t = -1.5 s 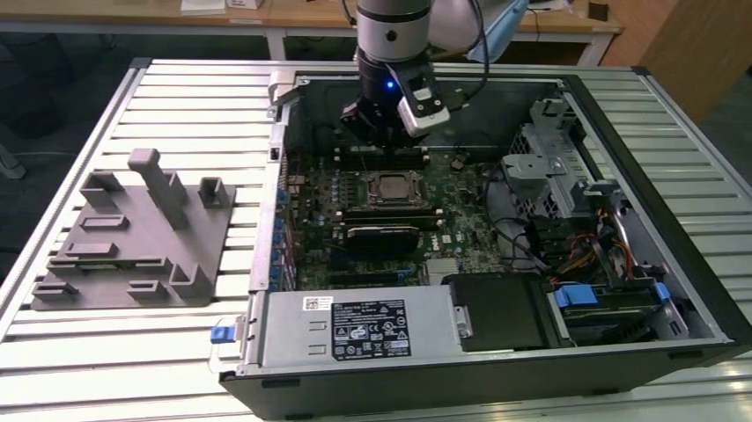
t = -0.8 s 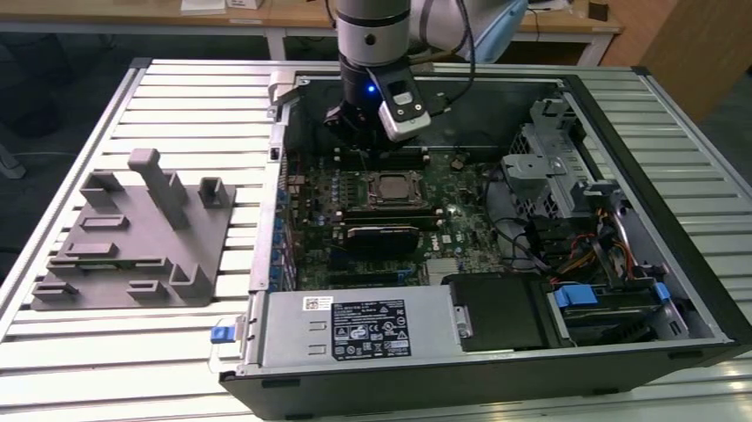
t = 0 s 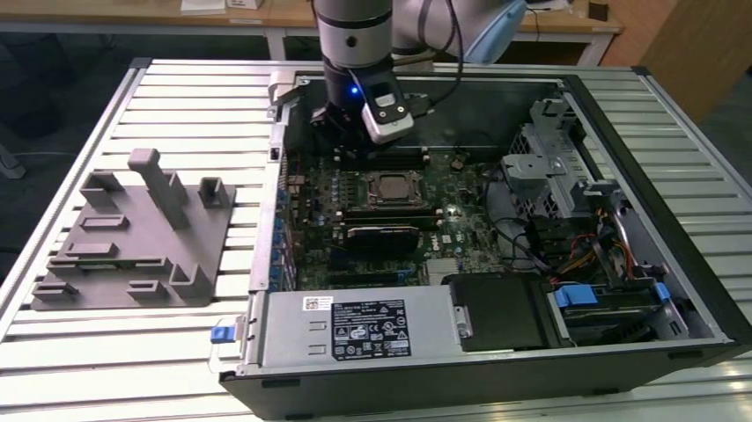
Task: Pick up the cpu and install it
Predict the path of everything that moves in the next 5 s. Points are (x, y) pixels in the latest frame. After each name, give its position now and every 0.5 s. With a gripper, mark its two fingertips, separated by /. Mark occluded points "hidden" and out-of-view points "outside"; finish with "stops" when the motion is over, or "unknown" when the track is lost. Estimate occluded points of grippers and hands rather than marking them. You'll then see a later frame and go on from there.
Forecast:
gripper: (362, 167)/(362, 167) (357, 166)/(357, 166) (356, 162)/(355, 162) (352, 162)/(352, 162) (351, 162)/(351, 162) (350, 161)/(350, 161) (350, 159)/(349, 159) (349, 157)/(349, 157) stops

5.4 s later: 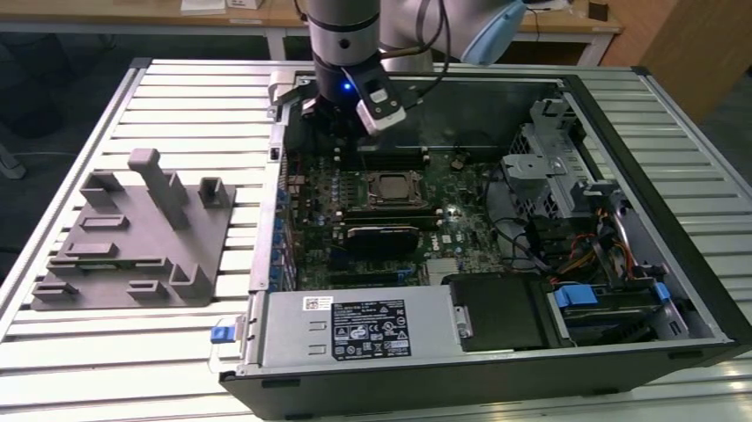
metal CPU socket retention lever: (363, 158) (369, 158) (381, 160) (386, 162) stops
gripper: (353, 151)/(352, 151) (359, 150)/(359, 150) (371, 150)/(370, 150) (378, 150)/(377, 150) (378, 150)/(377, 150) (382, 153)/(382, 153) (386, 154)/(385, 154) (387, 157)/(386, 157) (388, 159)/(387, 159) stops

